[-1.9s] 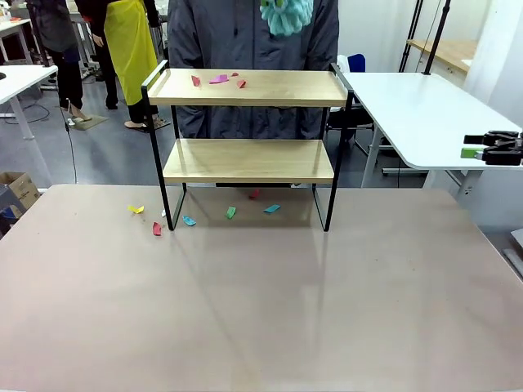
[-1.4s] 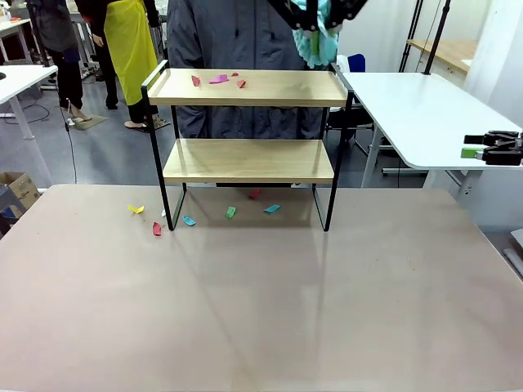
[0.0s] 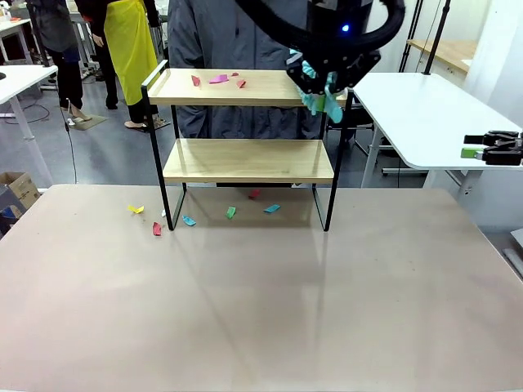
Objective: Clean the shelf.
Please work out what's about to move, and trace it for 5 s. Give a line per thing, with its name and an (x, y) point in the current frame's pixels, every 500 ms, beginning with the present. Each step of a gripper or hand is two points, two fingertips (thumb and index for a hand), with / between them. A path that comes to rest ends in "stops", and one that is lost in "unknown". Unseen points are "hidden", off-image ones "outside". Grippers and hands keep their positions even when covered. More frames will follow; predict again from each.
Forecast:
teal microfiber duster: (315, 83) (236, 83) (201, 86) (166, 89) (167, 46) (190, 21) (229, 58) (219, 132) (175, 212) (149, 259) (150, 258)
red paper scrap: (195, 80) (195, 80) (163, 148) (131, 217) (124, 230) (124, 230) (124, 230) hidden hidden hidden hidden
pink paper scrap: (218, 79) (209, 80) (147, 141) (85, 201) (73, 213) (73, 213) (73, 213) hidden hidden hidden hidden
red paper scrap: (241, 83) hidden hidden (162, 193) stops
small pink paper scrap: (235, 74) hidden hidden (176, 228) stops
robot's left gripper: (324, 106)/(317, 106) (240, 103)/(233, 102) (148, 105)/(141, 104) (156, 108)/(149, 106) (162, 63)/(154, 63) (162, 39)/(157, 40) (145, 82)/(144, 79) (146, 150)/(147, 145) (67, 218)/(70, 213) (60, 223)/(64, 218) (61, 223)/(64, 218)

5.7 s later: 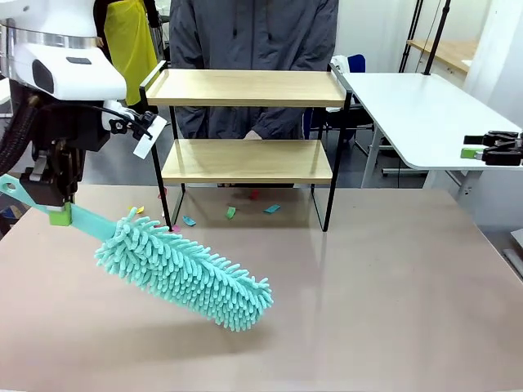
teal microfiber duster: (151, 257) (151, 257) (151, 257) (151, 257) (172, 257) (222, 250) (263, 228) (271, 223) (276, 224) (284, 234) (291, 228)
hand on the left: (240, 177)/(232, 187) (241, 182)/(233, 193) (242, 186)/(235, 198) (242, 186)/(235, 198) (242, 186)/(235, 198) (242, 186)/(235, 198) outside outside outside outside outside
hand on the right: (239, 147)/(232, 161) (237, 153)/(230, 168) (235, 158)/(229, 173) (235, 158)/(229, 173) (235, 158)/(229, 173) (235, 158)/(229, 173) outside outside outside outside outside
robot's left gripper: (61, 223)/(64, 218) (61, 223)/(64, 218) (61, 223)/(64, 218) (61, 223)/(64, 218) (73, 225)/(76, 220) (161, 238)/(159, 234) (227, 239)/(222, 235) (245, 239)/(239, 236) (250, 240)/(244, 237) (270, 262)/(264, 259) (299, 257)/(293, 256)

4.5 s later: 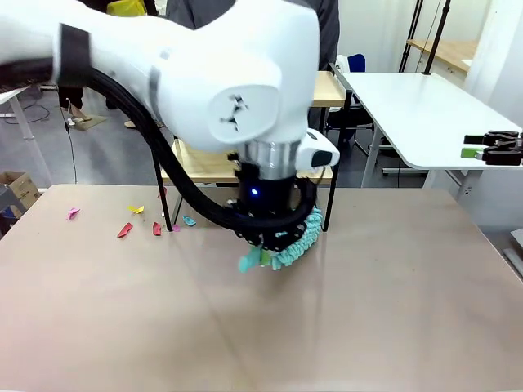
teal microfiber duster: (284, 234) (291, 228) (298, 222) (297, 222) (294, 225) (251, 226) (209, 226) (190, 225) (198, 220) (209, 221) (220, 221)
green paper scrap: hidden hidden (230, 212) (230, 212) (230, 212) hidden hidden hidden (155, 220) hidden hidden
blue paper scrap: (189, 220) (189, 220) (189, 220) (189, 220) (189, 220) (189, 220) (189, 220) hidden (166, 226) hidden hidden
robot's left gripper: (270, 262)/(264, 259) (299, 257)/(293, 256) (306, 251)/(300, 250) (307, 252)/(302, 252) (302, 254)/(296, 253) (259, 251)/(254, 251) (190, 262)/(184, 261) (178, 262)/(173, 261) (193, 251)/(188, 250) (194, 245)/(188, 244) (194, 246)/(190, 243)

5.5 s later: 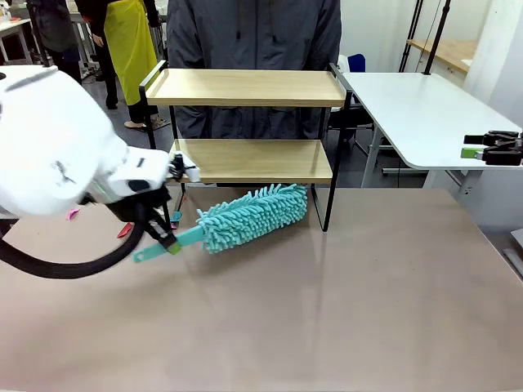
teal microfiber duster: (230, 221) (195, 225) (160, 228) (125, 232) (125, 232) (125, 232) (135, 214) (186, 209) (228, 211) (239, 212) (239, 212)
robot's left gripper: (174, 250)/(172, 247) (62, 247)/(63, 242) (41, 216)/(43, 211) (38, 221)/(40, 216) (38, 221)/(40, 216) (38, 221)/(40, 216) (38, 212)/(39, 207) (95, 211)/(97, 207) (155, 221)/(156, 216) stops
robot's right gripper: (465, 139)/(463, 151) (465, 139)/(463, 151) (465, 139)/(463, 151) (465, 139)/(463, 151) (465, 139)/(463, 151) (465, 139)/(463, 151) (455, 131)/(458, 144) (441, 104)/(465, 114) (414, 128)/(446, 136) (418, 124)/(449, 133) (372, 170)/(393, 188)

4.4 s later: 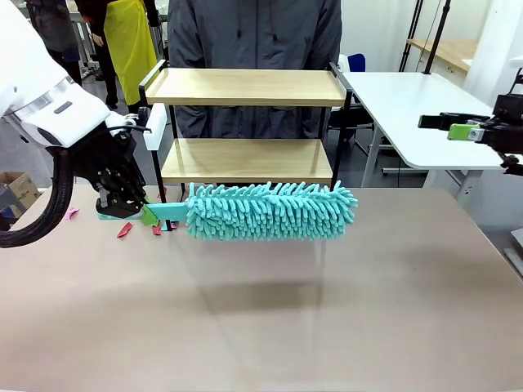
teal microfiber duster: (239, 212) (239, 212) (239, 212) (239, 212) (239, 212) (239, 212) (239, 212) (239, 212) (239, 212) (239, 214) (242, 195)
robot's left gripper: (151, 220)/(152, 215) (151, 221)/(152, 216) (151, 221)/(152, 216) (151, 221)/(152, 216) (151, 221)/(152, 216) (150, 221)/(152, 216) (150, 221)/(152, 216) (150, 221)/(152, 216) (150, 222)/(152, 214) (137, 206)/(142, 183) (61, 168)/(79, 141)
robot's right gripper: (422, 120)/(454, 129) (377, 159)/(401, 175) (362, 207)/(376, 232) (347, 201)/(357, 227) (322, 196)/(331, 221) (303, 204)/(314, 230) (298, 205)/(305, 222) (299, 209)/(301, 215) stops

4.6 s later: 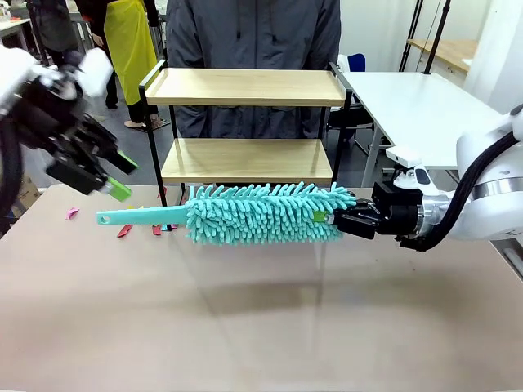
teal microfiber duster: (239, 215) (243, 190) (248, 166) (265, 124) (344, 36) (446, 31) (477, 48) (452, 105) (437, 133) stops
robot's left gripper: (127, 196)/(133, 171) (48, 169)/(67, 142) (32, 178)/(52, 152) stops
robot's right gripper: (299, 211)/(301, 215) (299, 211)/(301, 216) (300, 209)/(302, 213) (340, 115)/(341, 119) (420, 27)/(419, 29) (521, 29)/(518, 28) outside (488, 122)/(482, 122) (469, 148)/(464, 148) stops

